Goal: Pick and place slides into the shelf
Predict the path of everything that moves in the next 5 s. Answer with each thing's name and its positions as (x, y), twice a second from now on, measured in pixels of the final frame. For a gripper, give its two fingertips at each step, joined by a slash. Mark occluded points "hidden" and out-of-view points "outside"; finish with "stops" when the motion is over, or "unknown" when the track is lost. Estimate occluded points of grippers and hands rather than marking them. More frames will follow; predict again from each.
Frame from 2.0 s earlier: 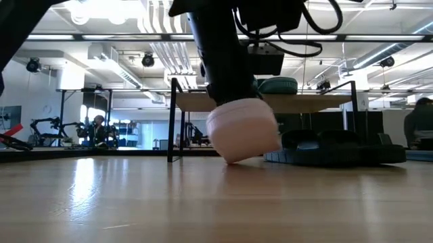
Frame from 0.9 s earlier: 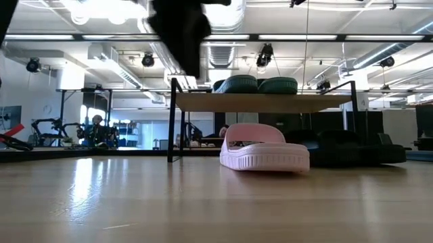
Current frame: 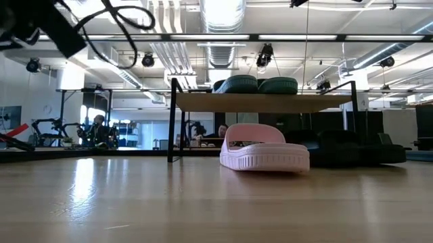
pink slide sandal: (265, 148) (265, 148) (265, 148) (265, 148) (265, 148) (270, 148) (277, 148) (279, 148) (279, 148) (279, 148) (298, 148)
pink slide sandal: hidden hidden hidden hidden (107, 89) (158, 132) (208, 135) (195, 146) (189, 149) (189, 149) (223, 148)
robot's left gripper: outside outside outside outside (147, 88)/(147, 88) (192, 129)/(192, 129) (217, 117)/(218, 121) (184, 76)/(184, 84) (123, 83)/(129, 81) (134, 142)/(135, 141) (177, 151)/(177, 151)
robot's right gripper: (294, 5)/(295, 6) (294, 5)/(295, 6) (295, 6)/(296, 7) (296, 7)/(297, 8) (296, 7)/(297, 8) (297, 8)/(298, 9) (298, 8)/(299, 9) (302, 10)/(303, 11) (316, 23)/(317, 24) (324, 39)/(325, 40) (326, 41)/(327, 42)

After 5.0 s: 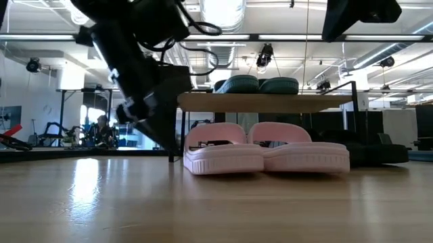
pink slide sandal: (298, 148) (298, 148) (298, 148) (275, 146) (271, 146) (266, 146) (261, 146) (261, 146) (260, 146) (255, 146) (251, 146)
pink slide sandal: (223, 148) (223, 148) (223, 148) (223, 148) (221, 148) (219, 148) (218, 147) (209, 146) stops
black slide sandal: (318, 148) (318, 148) (318, 148) (306, 148) (305, 148) (303, 148) (302, 148) stops
black slide sandal: (362, 148) (362, 148) (362, 148) (355, 148) (352, 148) (349, 148) stops
robot's left gripper: (177, 151)/(177, 151) (148, 102)/(149, 101) (145, 131)/(146, 130) (163, 120)/(163, 119) (170, 144)/(171, 143) (179, 134)/(180, 134) (136, 69)/(136, 68) (118, 35)/(119, 33) (121, 46)/(121, 44) stops
robot's right gripper: (326, 41)/(327, 42) (386, 61)/(388, 62) (374, 145)/(376, 147) (292, 150)/(294, 150) (295, 141)/(297, 142) (268, 123)/(270, 124) (237, 147)/(239, 149) (204, 141)/(206, 141) (275, 153)/(277, 154) (250, 158)/(251, 158) (207, 150)/(208, 151)

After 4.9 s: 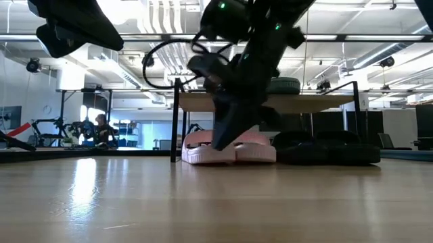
black slide sandal: (346, 148) (346, 148) (346, 148) (346, 148) (346, 148) (341, 148) (332, 147) stops
robot's left gripper: (121, 46)/(121, 44) (121, 46)/(121, 44) (121, 46)/(121, 45) (121, 46)/(121, 45) (120, 46)/(121, 45) (120, 46)/(121, 45) (119, 47)/(119, 45) (115, 53)/(115, 51) (114, 54)/(114, 53) (113, 57)/(114, 55) (111, 57)/(112, 56)
robot's right gripper: (216, 148)/(218, 149) (200, 137)/(202, 137) (255, 147)/(257, 147) (305, 156)/(306, 155) (310, 158)/(311, 157) (372, 160)/(373, 159) (357, 150)/(359, 150) (307, 160)/(309, 161) (257, 137)/(258, 137) (200, 157)/(202, 157) (188, 144)/(189, 144)

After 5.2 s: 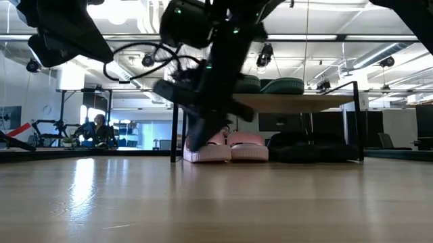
robot's left gripper: (111, 58)/(111, 57) (111, 58)/(111, 56) (110, 58)/(110, 57) (109, 62)/(109, 61) (107, 63)/(107, 62) (105, 63)/(106, 62) (104, 64)/(104, 62) (105, 64)/(105, 63) (103, 64)/(103, 63) (115, 56)/(115, 54) outside
robot's right gripper: (192, 150)/(194, 150) (209, 157)/(210, 157) (219, 149)/(220, 149) (260, 156)/(262, 155) (270, 151)/(272, 151) (317, 161)/(319, 160) (315, 151)/(316, 151) (357, 147)/(359, 146) (361, 147)/(362, 146) (312, 106)/(314, 107) outside

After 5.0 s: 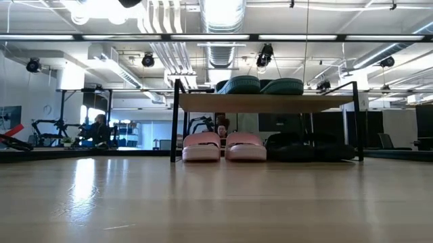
robot's left gripper: outside outside (142, 2)/(142, 0) (141, 34)/(141, 33) (104, 44)/(104, 43) (105, 71)/(105, 70) (108, 89)/(108, 88) (108, 94)/(108, 93) stops
robot's right gripper: outside outside (288, 4)/(288, 6) (330, 24)/(330, 26) (333, 52)/(333, 54) (332, 70)/(332, 72) (330, 82)/(330, 83) stops

